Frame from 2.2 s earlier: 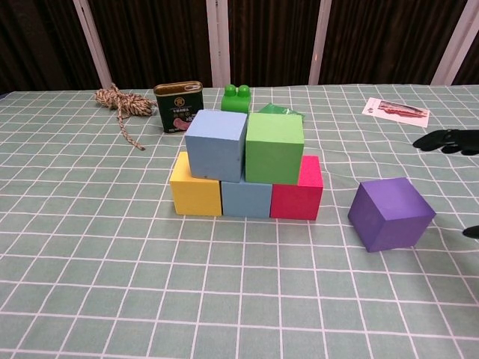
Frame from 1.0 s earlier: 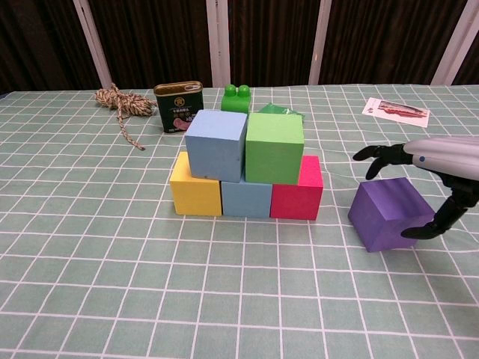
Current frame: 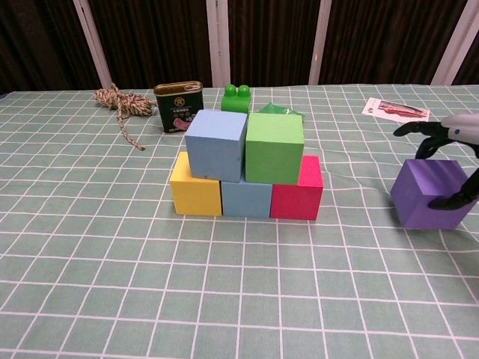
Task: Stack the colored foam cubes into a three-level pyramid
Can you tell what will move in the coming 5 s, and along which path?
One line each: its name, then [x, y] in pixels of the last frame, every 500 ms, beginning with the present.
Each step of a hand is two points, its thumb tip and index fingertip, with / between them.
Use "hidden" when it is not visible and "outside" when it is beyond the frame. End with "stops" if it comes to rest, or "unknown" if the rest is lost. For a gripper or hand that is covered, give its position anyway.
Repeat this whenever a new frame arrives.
purple foam cube: [433, 194] [472, 187] [478, 194] [478, 198] [478, 199] [478, 200] [478, 197] [477, 132] [455, 50] [376, 43] [282, 63]
right robot hand: [430, 205]/[394, 134] [466, 194]/[439, 130] [477, 200]/[451, 135] [478, 215]/[457, 141] [478, 217]/[458, 144] [478, 214]/[456, 147] [478, 209]/[455, 143] [478, 134]/[455, 73] [466, 42]/[437, 0] [390, 45]/[362, 0] [293, 66]/[265, 3]

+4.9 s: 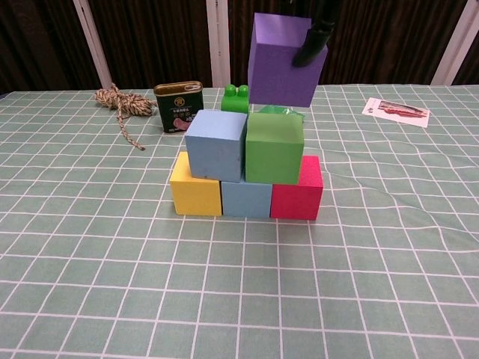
purple foam cube: [285, 60] [269, 73] [263, 82] [250, 88] [241, 92] [236, 92] [235, 93] [241, 95] [236, 94] [240, 93] [245, 96]
right robot hand: [296, 64]/[269, 0] [277, 75]/[246, 15] [270, 83]/[244, 27] [256, 88]/[234, 36] [245, 92]/[227, 39] [240, 92]/[225, 39] [239, 93]/[224, 40] [245, 95]/[228, 43] [241, 95]/[221, 41] [246, 95]/[223, 40] [252, 98]/[228, 43]

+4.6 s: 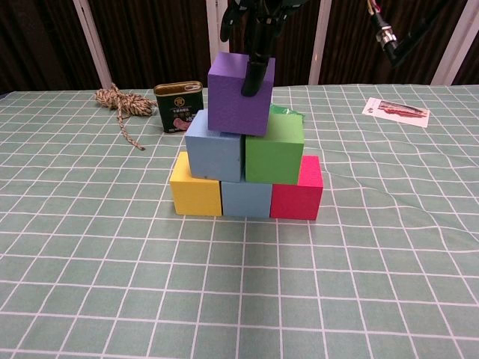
purple foam cube: [241, 93] [246, 97] [249, 98] [249, 98] stops
right robot hand: [248, 95]/[224, 40] [253, 99]/[230, 44] [255, 100]/[232, 44] [256, 100]/[233, 44] [257, 102]/[234, 46] [258, 103]/[235, 48] [259, 106]/[235, 54] [258, 109]/[230, 52] [284, 86]/[252, 26] [341, 46]/[311, 0] outside

